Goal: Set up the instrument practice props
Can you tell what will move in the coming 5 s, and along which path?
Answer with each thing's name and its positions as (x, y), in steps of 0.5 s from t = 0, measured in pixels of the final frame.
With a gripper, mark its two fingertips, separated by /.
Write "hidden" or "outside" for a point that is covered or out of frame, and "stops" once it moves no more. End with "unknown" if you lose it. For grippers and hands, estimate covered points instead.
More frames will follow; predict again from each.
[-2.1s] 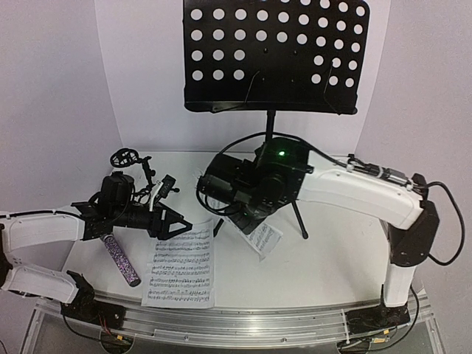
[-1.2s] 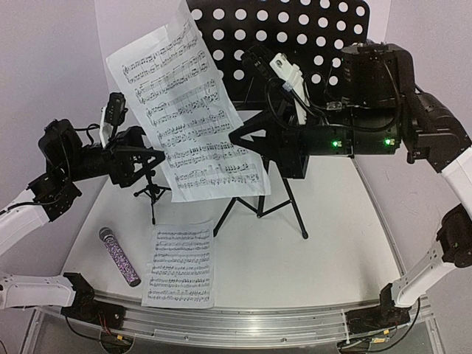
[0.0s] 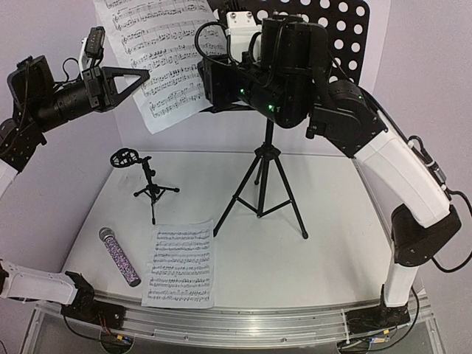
sheet music page: (168, 53) (150, 47) (166, 49) (162, 43) (171, 44) (181, 46) (185, 44) (189, 44) (188, 46) (181, 48) (187, 48)
robot's left gripper: (148, 73)/(148, 73) (123, 69)/(123, 69) (137, 71)/(137, 70) (135, 58)/(135, 58) (146, 61)/(147, 61) (153, 61)/(153, 61) (156, 58)/(157, 58) (162, 61)/(163, 61) (165, 63)/(165, 63) (154, 65)/(154, 65) (162, 68)/(163, 68)
robot's right gripper: (201, 65)/(226, 61) (231, 26)/(262, 30) (246, 67)/(271, 70) (251, 82)/(265, 85) (248, 85)/(257, 87) (248, 87)/(251, 88) (246, 89)/(246, 89) (244, 90)/(244, 90) (245, 86)/(245, 86) (244, 83)/(244, 83) (240, 78)/(240, 78)

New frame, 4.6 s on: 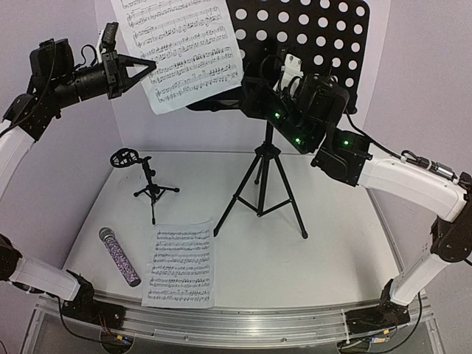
sheet music page: (179, 47) (189, 48) (207, 44) (224, 46) (231, 50) stops
robot's left gripper: (155, 65)/(155, 65) (164, 67)/(164, 67) (178, 42)/(178, 42) (191, 57)/(191, 57) (198, 59)/(198, 59) (199, 60)/(199, 61) (200, 58)/(200, 59) (195, 56)/(199, 62) (178, 46)/(187, 53) (166, 71)/(176, 76) (136, 137)/(137, 159)
robot's right gripper: (243, 81)/(243, 81) (240, 77)/(240, 77) (238, 78)/(238, 78) (236, 79)/(236, 79) (238, 79)/(238, 79) (238, 79)/(239, 79) (233, 80)/(238, 81) (232, 82)/(238, 82) (234, 86)/(241, 87) (215, 97)/(243, 97) (225, 209)/(246, 199)

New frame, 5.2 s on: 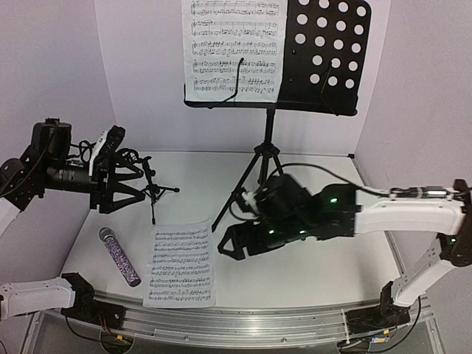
sheet music page: (181, 265) (181, 265) (177, 268) (196, 255) (220, 159) (239, 66) (248, 45) (266, 46) (275, 49) (271, 51) (265, 45)
robot's left gripper: (143, 173)/(144, 195) (148, 181)/(151, 199) (150, 173)/(152, 190) (152, 165)/(153, 182) (150, 120)/(148, 137) (173, 53)/(167, 66) (226, 54)/(220, 69) (240, 34)/(240, 34) (256, 34)/(256, 34) (246, 32)/(247, 32) (243, 29)/(243, 29)
robot's right gripper: (220, 250)/(246, 245) (205, 261)/(227, 263) (202, 259)/(202, 260) (215, 248)/(215, 248) (258, 150)/(258, 150) (303, 34)/(303, 34) (302, 22)/(302, 22) (315, 11)/(315, 11) (306, 16)/(339, 16) (333, 49)/(365, 46) (331, 89)/(351, 84)

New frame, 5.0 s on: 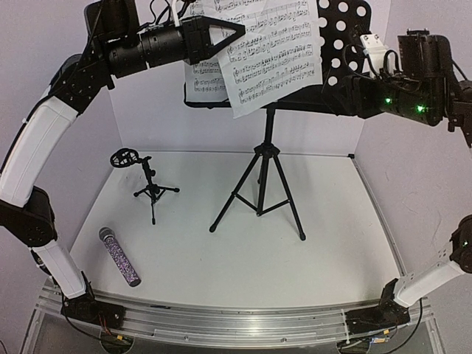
sheet music page: (265, 46) (264, 40) (266, 37) (273, 36) (283, 39) (293, 42) (303, 48) (308, 51) stops
robot's left gripper: (243, 30)/(243, 30) (241, 22)/(242, 23) (241, 19)/(241, 19) (248, 17)/(249, 17) (252, 17)/(253, 17) (273, 39)/(273, 39) (290, 56)/(290, 56) (293, 56)/(293, 57) (290, 56)/(290, 57) stops
robot's right gripper: (332, 89)/(353, 84) (322, 83)/(341, 86) (320, 84)/(329, 88) (317, 89)/(317, 89) (318, 88)/(318, 88) (315, 88)/(315, 88) (314, 88)/(314, 88) (315, 83)/(324, 86) (322, 49)/(343, 48) (319, 32)/(338, 33) (331, 34)/(342, 42)

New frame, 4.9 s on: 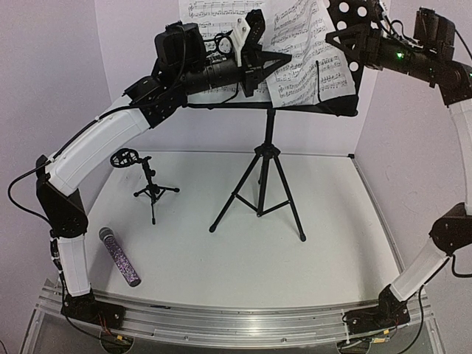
sheet music page: (305, 53) (305, 53) (305, 52) (305, 53) (305, 54) (312, 53) (314, 52) (318, 52) (324, 51) stops
robot's left gripper: (288, 56)/(288, 57) (287, 57)/(288, 57) (287, 57)/(288, 57) (287, 57)/(288, 57) (285, 55)/(289, 61) (264, 30)/(276, 45) (270, 40)/(278, 54) (320, 108)/(331, 121) (319, 100)/(331, 112) (318, 96)/(329, 110) (309, 81)/(321, 97)
robot's right gripper: (327, 37)/(338, 45) (336, 31)/(346, 38) (330, 40)/(338, 44) (329, 46)/(333, 48) (333, 54)/(333, 54) (342, 60)/(342, 60) (349, 64)/(349, 64) (355, 65)/(355, 65) (353, 68)/(353, 68) stops

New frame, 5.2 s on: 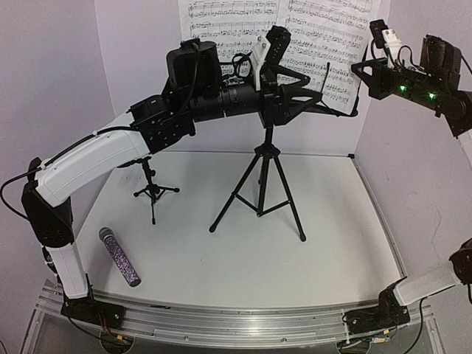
robot's left gripper: (307, 80)/(319, 95) (295, 73)/(308, 88) (261, 44)/(283, 57) (257, 50)/(276, 60) (262, 53)/(280, 63) (268, 60)/(283, 70) (271, 65)/(286, 76) stops
robot's right gripper: (352, 67)/(352, 67) (354, 69)/(354, 69) (353, 68)/(353, 68) (352, 67)/(355, 65) (351, 71)/(364, 65) (347, 99)/(367, 99) (349, 101)/(363, 103) (350, 102)/(354, 103) (354, 100)/(354, 100) stops

